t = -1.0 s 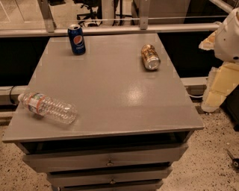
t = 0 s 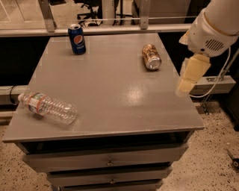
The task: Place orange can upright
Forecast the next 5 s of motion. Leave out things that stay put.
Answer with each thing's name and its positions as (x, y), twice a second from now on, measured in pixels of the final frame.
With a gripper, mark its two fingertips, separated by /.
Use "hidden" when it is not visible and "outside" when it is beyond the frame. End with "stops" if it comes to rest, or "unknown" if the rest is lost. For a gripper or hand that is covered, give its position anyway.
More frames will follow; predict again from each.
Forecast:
orange can: (152, 57) (152, 57) (152, 57) (151, 57) (148, 57) (151, 57) (151, 57) (151, 57) (150, 58) (152, 55) (153, 48)
robot gripper: (181, 94)/(181, 41) (162, 80)/(171, 37) (152, 69)/(167, 34) (149, 65)/(166, 33) (141, 52)/(165, 29) (133, 49)/(165, 33) (131, 51)/(164, 39) (131, 54)/(162, 46) (138, 57)/(156, 51) (140, 54)/(158, 48) (139, 45)/(155, 38)

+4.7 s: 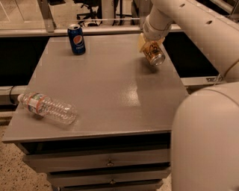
orange can: (153, 52) (152, 46) (149, 42) (143, 39) (141, 40) (141, 45) (143, 51) (146, 54) stops
robot gripper: (140, 51)/(159, 44) (139, 42)/(153, 34) (136, 36)/(147, 29) (132, 32)/(141, 26) (131, 35)/(139, 27) (132, 41)/(139, 32) (135, 46)/(142, 37) (139, 50)/(147, 41) (139, 54)/(149, 43) (147, 59)/(159, 39) (168, 61)/(187, 27)

